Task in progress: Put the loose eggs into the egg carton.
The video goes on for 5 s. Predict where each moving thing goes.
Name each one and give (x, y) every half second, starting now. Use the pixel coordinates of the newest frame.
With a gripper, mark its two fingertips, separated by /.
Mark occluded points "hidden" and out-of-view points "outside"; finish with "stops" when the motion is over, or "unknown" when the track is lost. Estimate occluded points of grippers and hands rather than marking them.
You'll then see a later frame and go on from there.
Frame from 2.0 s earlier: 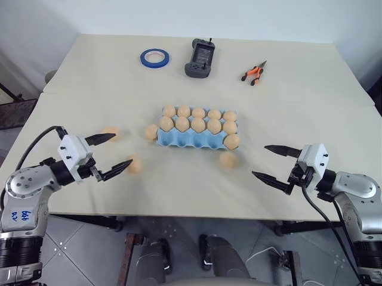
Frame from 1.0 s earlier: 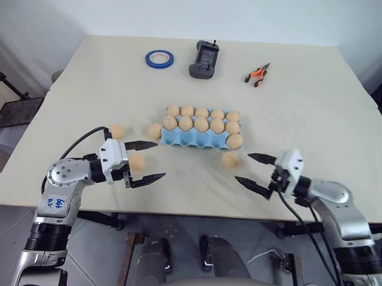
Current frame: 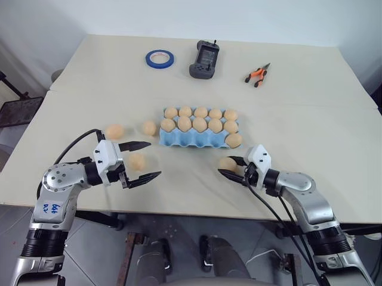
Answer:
brown egg: (227, 164) (223, 155) (220, 147) (216, 139) (218, 139) (217, 139) (219, 139) (220, 139) stops
brown egg: (137, 161) (136, 162) (136, 162) (135, 162) (138, 162) (141, 160) (145, 154) (158, 145) (198, 131) (205, 138) (205, 138)
left gripper: (152, 144)/(162, 172) (136, 145)/(150, 171) (118, 147)/(135, 170) (100, 150)/(121, 170) (104, 159)/(126, 174) (124, 152)/(145, 165) (139, 146)/(156, 157) (160, 136)/(171, 145) (201, 122)/(211, 135) (193, 124)/(205, 143) (128, 131)/(148, 147)
right gripper: (227, 157)/(217, 169) (233, 152)/(224, 169) (243, 150)/(234, 171) (252, 147)/(244, 173) (243, 151)/(235, 181) (229, 155)/(223, 186) (229, 156)/(220, 185) (235, 156)/(223, 182) (246, 150)/(231, 175) (245, 147)/(229, 172) (234, 148)/(220, 175)

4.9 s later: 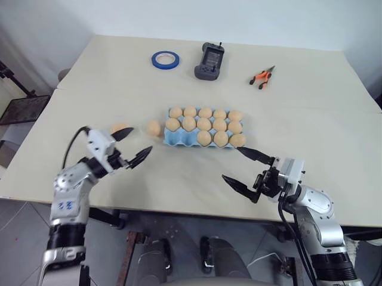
brown egg: (154, 128) (158, 128) (155, 128) (156, 124) (150, 126) (160, 129) (183, 135) (187, 138) (187, 139) stops
brown egg: (120, 130) (124, 129) (121, 130) (121, 130) (121, 130) hidden (121, 130) (118, 131) (118, 131) (124, 126) (132, 120)
left gripper: (134, 128)/(153, 146) (105, 142)/(129, 153) (134, 120)/(155, 129) (144, 121)/(164, 129) (145, 122)/(157, 126) (156, 125)/(166, 132) (178, 124)/(191, 139) (137, 125)/(155, 144) (83, 149)/(108, 161) (92, 141)/(115, 150) (117, 123)/(134, 131)

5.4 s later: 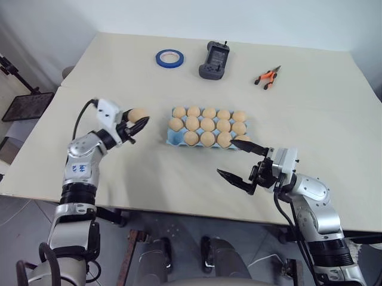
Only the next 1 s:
brown egg: (138, 116) (161, 128) (170, 138)
left gripper: (136, 109)/(149, 117) (148, 114)/(161, 129) (140, 125)/(152, 147)

